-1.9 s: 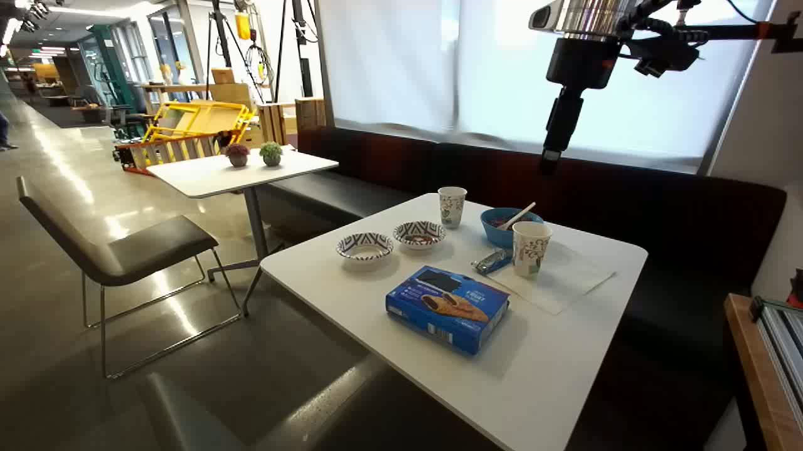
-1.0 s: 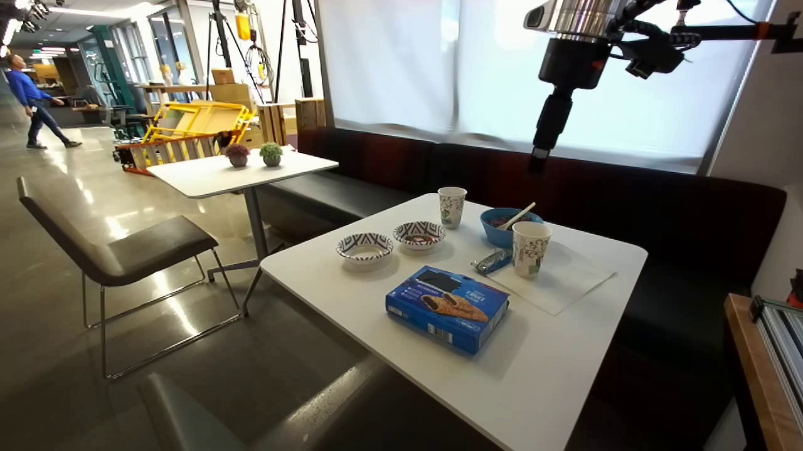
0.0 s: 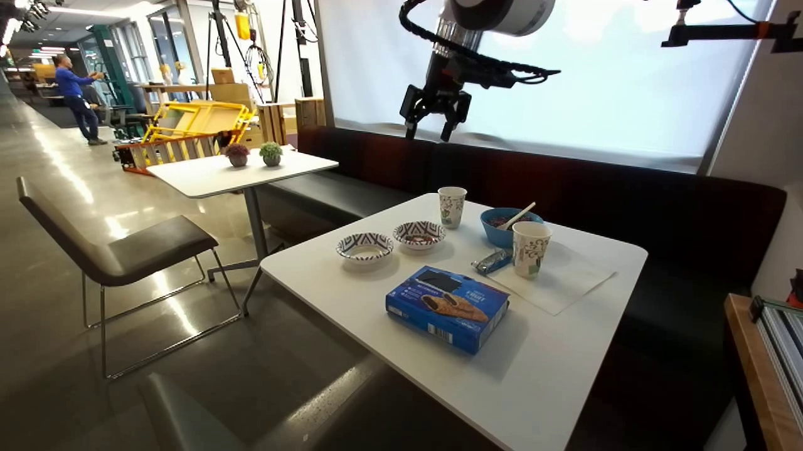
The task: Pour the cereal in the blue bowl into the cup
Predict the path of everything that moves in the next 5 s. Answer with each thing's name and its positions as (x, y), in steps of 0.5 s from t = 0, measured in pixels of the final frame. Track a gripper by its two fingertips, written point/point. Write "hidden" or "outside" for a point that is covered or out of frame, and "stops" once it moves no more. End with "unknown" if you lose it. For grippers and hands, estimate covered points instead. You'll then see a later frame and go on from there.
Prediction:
gripper: (444, 140)/(412, 141) (435, 149)/(401, 147) (434, 152)/(401, 151) (424, 186)/(393, 192) (415, 208)/(389, 219) (420, 216)/(399, 231) (424, 221)/(406, 238) (425, 229)/(408, 247) (422, 238)/(412, 249) (421, 241)/(413, 250) (418, 243)/(412, 250)

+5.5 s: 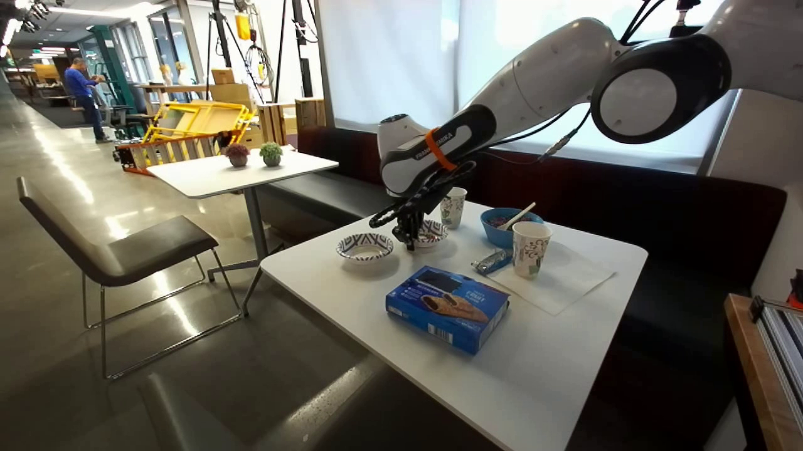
black and white patterned paper bowl: (423, 233) (423, 231) (424, 229) (432, 215) (442, 199) (452, 184) (477, 188) (500, 202) (516, 210) stops
gripper: (416, 244)/(412, 249) (413, 241)/(412, 242) (413, 237)/(412, 238) (412, 223)/(411, 224) (421, 201)/(419, 202) (430, 186)/(428, 186) (454, 188)/(452, 189) (473, 203)/(471, 203) (490, 208)/(487, 208) stops

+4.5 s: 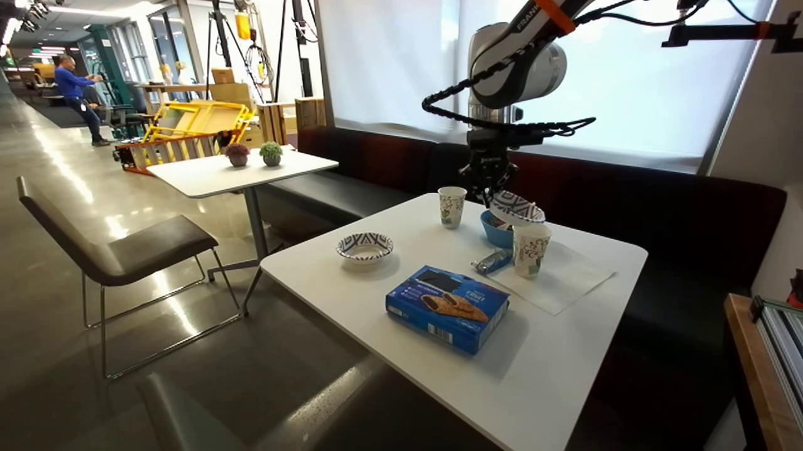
gripper: (490, 208)/(487, 208) (487, 205)/(485, 205) (480, 204)/(478, 204) (481, 198)/(479, 198) (484, 198)/(482, 197) (485, 197)/(483, 196) (484, 196)/(482, 196) (487, 197)/(485, 196) (492, 195)/(490, 194) (495, 188)/(494, 187) (496, 185)/(494, 185)

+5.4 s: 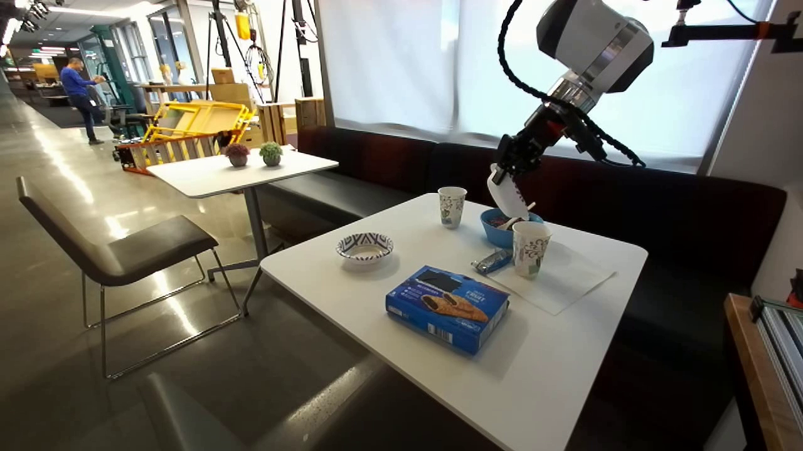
gripper: (496, 186)/(494, 185) (497, 191)/(496, 191) (499, 192)/(498, 191) (500, 193)/(499, 193) (500, 194)/(500, 193) (502, 196)/(502, 196) (510, 197)/(509, 196) (514, 192)/(514, 191) stops

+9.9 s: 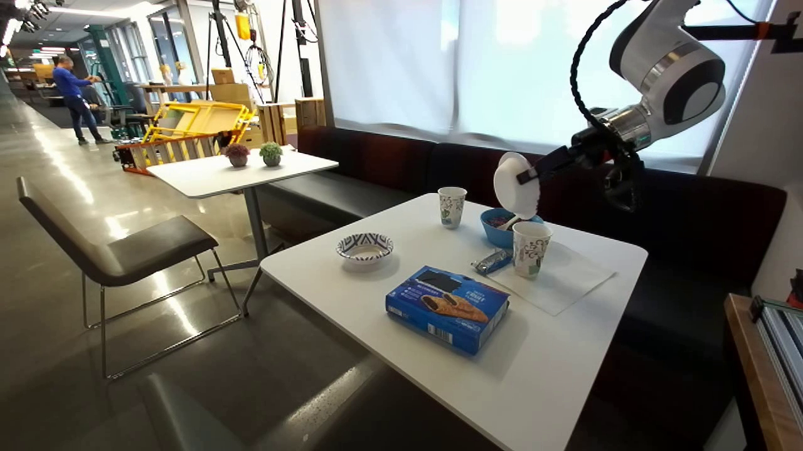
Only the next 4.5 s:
black and white patterned paper bowl: (517, 185) (499, 175) (465, 160) (470, 205) (474, 220) (463, 220) (447, 222) (442, 233) (436, 244) (433, 252)
gripper: (518, 184)/(518, 183) (498, 178)/(498, 179) (461, 172)/(461, 173) (474, 230)/(474, 232) (472, 234)/(472, 236) (465, 232)/(466, 234) (455, 237)/(456, 239) (443, 242)/(444, 244) (447, 250)/(449, 251) (444, 254)/(454, 263)

